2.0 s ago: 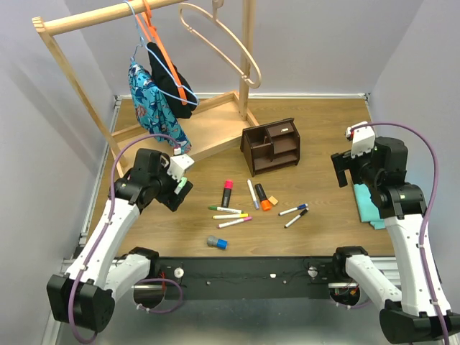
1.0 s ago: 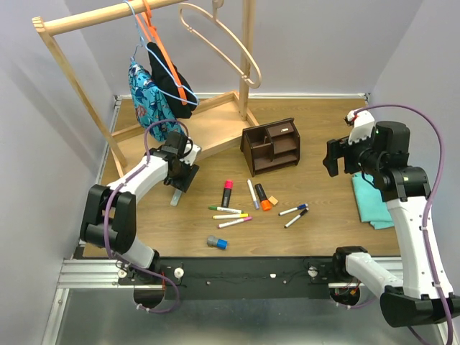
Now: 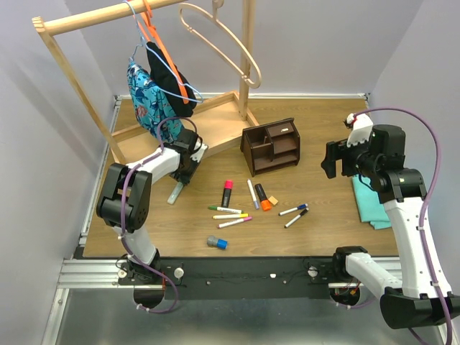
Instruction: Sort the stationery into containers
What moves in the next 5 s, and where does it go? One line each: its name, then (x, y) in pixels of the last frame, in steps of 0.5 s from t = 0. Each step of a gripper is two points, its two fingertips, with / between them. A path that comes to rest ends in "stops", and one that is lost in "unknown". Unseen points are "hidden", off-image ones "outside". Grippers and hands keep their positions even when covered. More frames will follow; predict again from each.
pale green highlighter: (178, 190) (208, 175) (246, 150) (263, 129) (267, 132) (262, 135) stops
robot's left gripper: (182, 181)/(186, 184) (220, 161)/(223, 165) (252, 141)/(254, 145) (269, 120)/(271, 123) (272, 122)/(274, 125) (262, 113)/(272, 125) (228, 155)/(238, 164) (220, 175)/(230, 182) (220, 179)/(231, 186) (222, 181)/(232, 187) (225, 186)/(231, 189)
robot's right gripper: (322, 163)/(345, 157) (325, 164)/(348, 158) (328, 156)/(351, 149) (328, 154)/(352, 148) (329, 158)/(352, 153) (326, 162)/(349, 157) (326, 162)/(349, 158) (329, 161)/(353, 158) (331, 162)/(354, 160) stops

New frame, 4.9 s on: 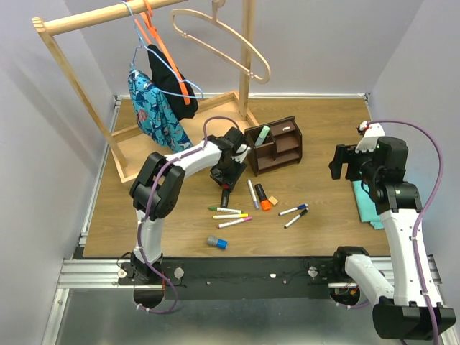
black highlighter with pink cap: (226, 194) (235, 174) (245, 154) (261, 134) (267, 131) (263, 139) stops
robot's left gripper: (223, 186)/(232, 190) (222, 187)/(226, 189) (249, 146)/(252, 150) (268, 125)/(271, 129) (271, 123)/(274, 127) (267, 133)/(270, 137) (261, 125)/(267, 135) (260, 186)/(254, 201) (271, 195)/(262, 205) (266, 197)/(259, 203) (266, 199)/(259, 204)
robot's right gripper: (331, 164)/(354, 162) (331, 164)/(355, 162) (332, 164)/(356, 162) (334, 166)/(357, 164) (333, 167)/(356, 165) (332, 167)/(354, 165) (330, 167)/(352, 165) (326, 162)/(347, 159) (321, 162)/(341, 158) stops

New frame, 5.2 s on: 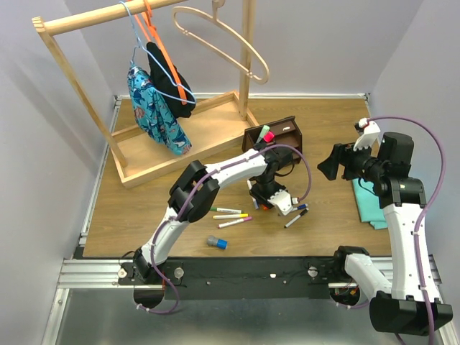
black highlighter with orange cap: (262, 197) (262, 197) (270, 179) (279, 142) (272, 118) (266, 123) (265, 128) (262, 133) stops
robot's left gripper: (267, 199)/(260, 205) (265, 202)/(262, 204) (279, 188)/(276, 192) (278, 124)/(280, 129) (277, 112)/(279, 116) (270, 118)/(273, 121) (266, 127)/(268, 130) (265, 128)/(267, 132) (260, 129)/(265, 137) (250, 124)/(255, 135) (224, 177)/(226, 186)
robot's right gripper: (319, 165)/(339, 161) (319, 165)/(339, 162) (323, 158)/(343, 154) (322, 148)/(342, 145) (324, 138)/(344, 136) (324, 138)/(344, 136) (323, 138)/(343, 137) (323, 140)/(342, 138) (323, 141)/(342, 140) (322, 148)/(342, 146) (312, 162)/(325, 150)

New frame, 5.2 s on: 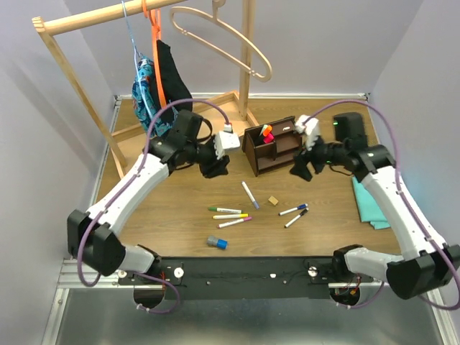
white marker with green cap: (225, 210) (225, 210) (225, 210) (225, 210) (226, 209) (231, 195) (252, 160) (259, 131) (259, 126) (255, 128) (254, 136)
robot's left gripper: (227, 162)/(229, 172) (190, 121)/(202, 140) (154, 116)/(173, 132) (154, 119)/(174, 134) (154, 119)/(174, 133) (163, 119)/(181, 135) (192, 145)/(201, 165) (213, 173)/(216, 192) (223, 179)/(225, 197) stops
robot's right gripper: (290, 171)/(299, 156) (240, 198)/(245, 182) (219, 206)/(223, 190) (212, 210)/(215, 194) (214, 212)/(215, 202) (218, 199)/(218, 199) (251, 147)/(251, 147) (256, 117)/(256, 117) (254, 115)/(254, 115) (252, 115)/(252, 115) (253, 126)/(253, 126)

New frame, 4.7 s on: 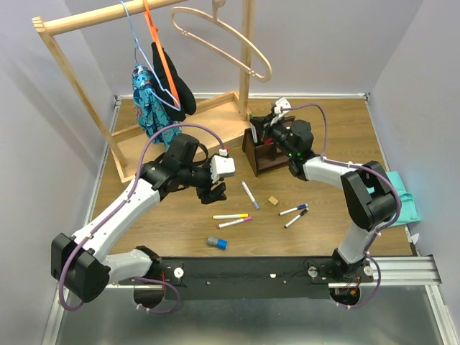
white marker with green cap: (254, 129) (254, 140) (254, 139) (254, 139) (254, 139) (254, 139) (254, 139) (254, 139) hidden (254, 139) (254, 139)
white marker with yellow cap: (231, 216) (231, 216) (231, 216) (231, 216) (231, 216) (231, 216) (231, 216) (240, 202) (260, 158) (261, 129) (265, 130)
robot's left gripper: (225, 181)/(227, 198) (224, 183)/(227, 200) (226, 181)/(228, 197) (230, 199)/(231, 209) (231, 203)/(233, 211) (236, 209)/(237, 217) (239, 214)/(240, 217) (249, 203)/(249, 203) (269, 148)/(269, 148) (267, 120)/(267, 120) (271, 124)/(271, 124)
robot's right gripper: (252, 118)/(252, 118) (251, 128)/(258, 123) (265, 113)/(275, 105) (280, 161)/(293, 149) (296, 156)/(314, 145) (301, 156)/(320, 147) (302, 157)/(321, 148) (303, 157)/(321, 148) (313, 140)/(332, 136) (335, 133)/(354, 134) (336, 134)/(355, 135)

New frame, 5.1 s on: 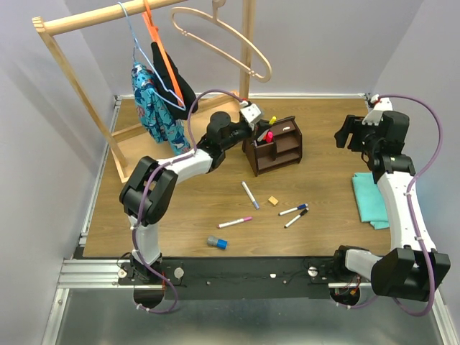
white marker with yellow cap: (265, 130) (262, 140) stops
white marker with pink cap: (235, 222) (235, 222) (235, 222) (235, 222) (235, 221) (236, 221) (238, 220) (270, 135) (272, 126) (270, 132) (267, 135)
robot's left gripper: (271, 124)/(271, 124) (265, 139)/(265, 139) (256, 124)/(270, 140) (251, 177)/(251, 191) (240, 217)/(240, 229) (244, 217)/(244, 221) (247, 220)/(247, 220) (278, 131)/(278, 131) (277, 120)/(277, 120) (274, 127)/(274, 127) (267, 135)/(267, 135)
robot's right gripper: (336, 134)/(355, 136) (332, 140)/(351, 142) (331, 141)/(349, 143) (323, 149)/(339, 148) (326, 154)/(343, 152) (326, 156)/(343, 155) (326, 156)/(343, 156) (325, 155)/(341, 155) stops

